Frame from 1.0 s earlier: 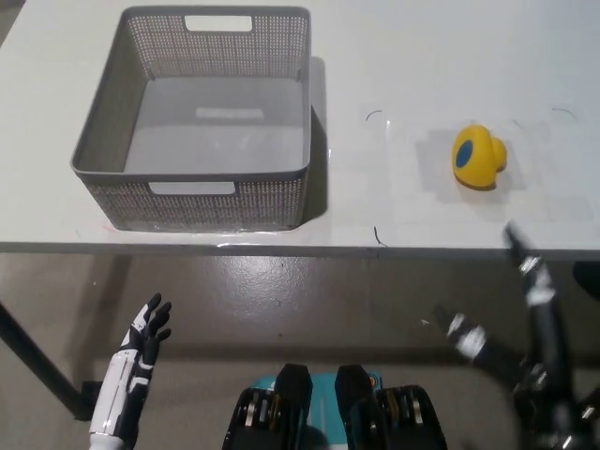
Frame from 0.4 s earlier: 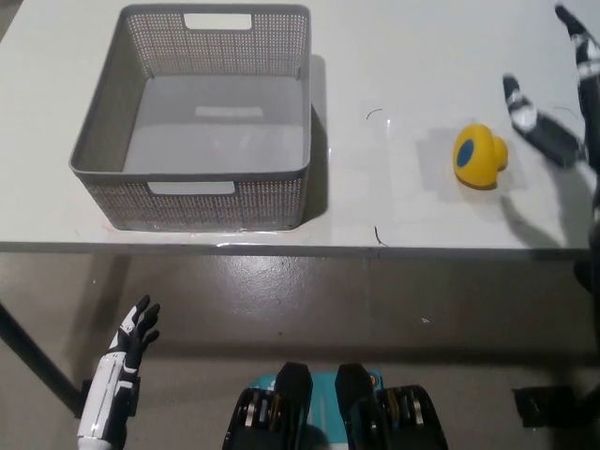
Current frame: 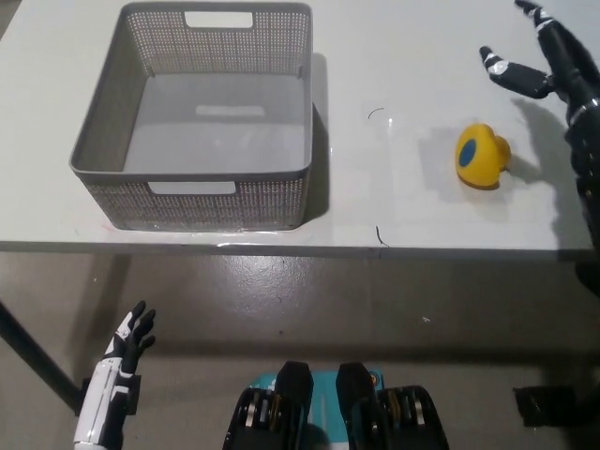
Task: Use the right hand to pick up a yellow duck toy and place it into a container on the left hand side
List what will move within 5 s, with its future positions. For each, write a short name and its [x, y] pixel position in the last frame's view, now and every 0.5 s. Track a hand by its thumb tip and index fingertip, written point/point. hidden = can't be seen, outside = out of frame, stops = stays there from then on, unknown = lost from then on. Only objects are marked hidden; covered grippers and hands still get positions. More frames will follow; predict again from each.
yellow duck toy: [482, 156] [482, 156] [482, 156] [478, 157] [473, 160] [470, 160] [461, 146] [443, 89] [421, 6] hidden [178, 64]
left robot hand: [130, 313]/[142, 302] [109, 311]/[122, 299] [109, 308]/[122, 296] [106, 305]/[119, 293] [90, 301]/[103, 288] [67, 298]/[80, 284] [49, 297]/[62, 282] [39, 294]/[52, 279] [36, 294]/[48, 279] [47, 293]/[60, 278] [65, 289]/[79, 274]
right robot hand: [484, 49]/[517, 1] [471, 93]/[504, 61] [457, 139]/[490, 105] [443, 157]/[472, 123] [439, 168]/[458, 133] [450, 169]/[455, 133] [441, 154]/[451, 116] [423, 90]/[440, 62] [399, 6]/[419, 0] outside [167, 27]/[200, 0]

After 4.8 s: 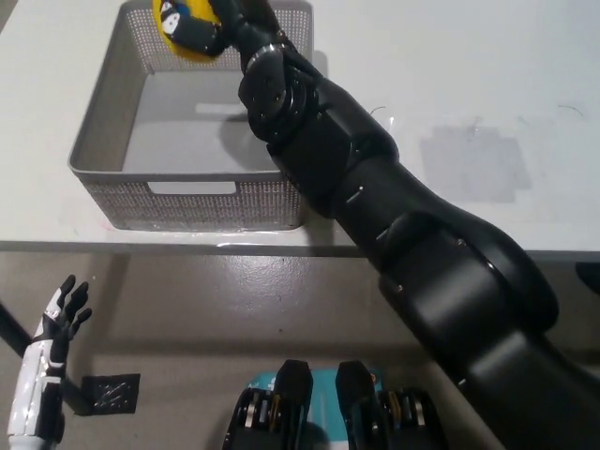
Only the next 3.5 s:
yellow duck toy: [188, 23] [161, 126] [172, 120] [179, 116] [174, 121] stops
left robot hand: [59, 290]/[73, 276] [75, 287]/[88, 273] [81, 291]/[94, 278] [82, 292]/[96, 278] [83, 293]/[97, 280] [83, 291]/[96, 278] [91, 292]/[104, 280] [121, 292]/[134, 282]
right robot hand: [164, 12]/[189, 0] [172, 50]/[216, 0] outside [347, 49]/[412, 0] [422, 319]/[479, 241] [398, 348]/[447, 278] [396, 347]/[446, 275] [397, 344]/[447, 269]

